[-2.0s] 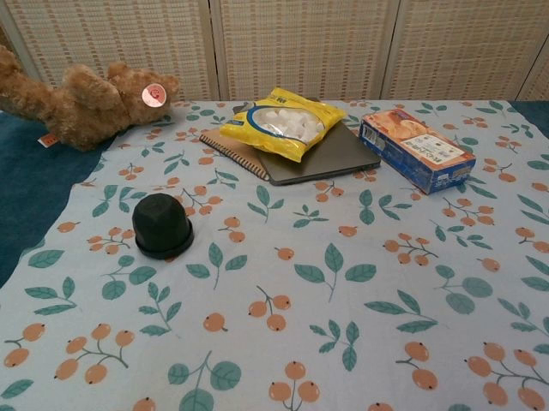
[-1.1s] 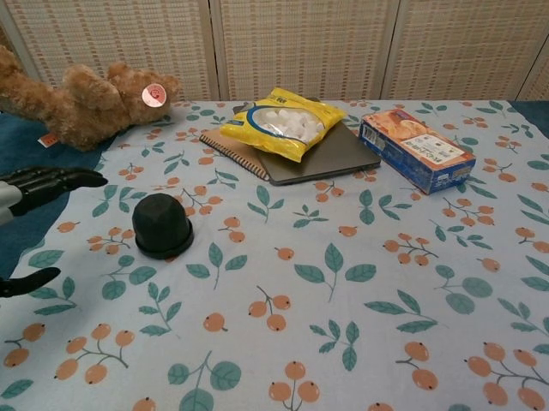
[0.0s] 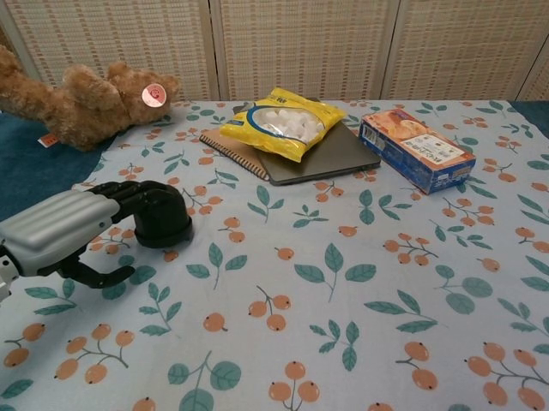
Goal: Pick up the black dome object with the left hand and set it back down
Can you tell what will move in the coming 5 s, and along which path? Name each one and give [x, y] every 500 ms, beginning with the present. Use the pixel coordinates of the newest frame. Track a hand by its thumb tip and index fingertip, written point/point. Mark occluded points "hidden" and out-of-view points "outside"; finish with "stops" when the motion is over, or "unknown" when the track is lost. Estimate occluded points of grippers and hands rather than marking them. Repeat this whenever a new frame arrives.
black dome cup: [161, 213] [160, 208] [159, 206] [159, 204] [159, 201] [150, 171] [110, 156] [143, 178] [97, 118] [97, 138] [149, 191]
black round tray: [164, 229] [163, 225] [163, 223] [164, 221] [164, 219] [157, 188] [123, 160] [145, 161] [103, 118] [102, 160] [151, 213]
robot hand: [133, 269]/[172, 196] [138, 257]/[166, 186] [143, 248]/[168, 180] [152, 242]/[172, 179] [150, 232]/[169, 174] [142, 203]/[156, 140] [107, 175]/[102, 137] [125, 165]/[146, 201] [87, 128]/[82, 105] [79, 171]/[107, 108] [127, 222]/[167, 170]

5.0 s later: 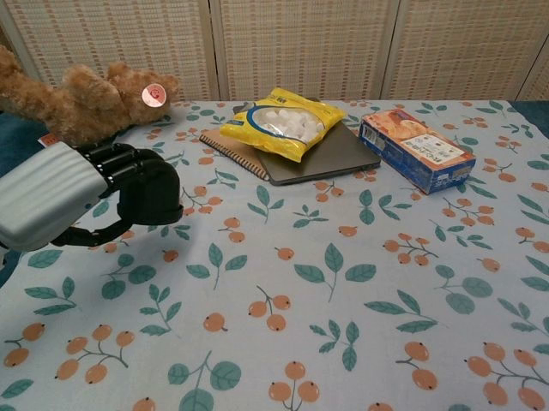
black dome cup: [149, 190] [142, 208] [137, 218] [141, 227] [138, 233] [135, 234] [135, 234] [135, 234] [135, 234] [136, 226] [137, 203]
black round tray: [152, 212] [143, 227] [139, 234] [142, 244] [141, 249] [139, 248] [139, 248] [139, 248] [139, 248] [140, 245] [142, 241]
robot hand: [128, 221]/[167, 169] [123, 235]/[164, 187] [118, 246]/[160, 193] [125, 256]/[166, 195] [118, 269]/[159, 195] [115, 250]/[154, 168] [112, 245]/[149, 179] [111, 251]/[144, 179] [112, 253]/[148, 183] [115, 245]/[145, 173] [117, 224]/[129, 149]

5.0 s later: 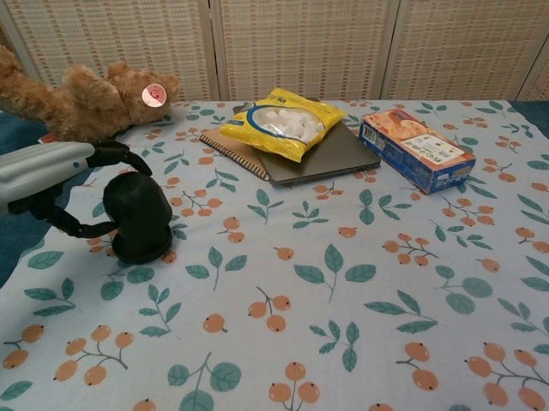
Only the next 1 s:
black dome cup: [137, 203] [81, 197] [86, 209]
robot hand: [117, 224]/[129, 149] [58, 214]/[73, 147] [62, 227]/[97, 167]

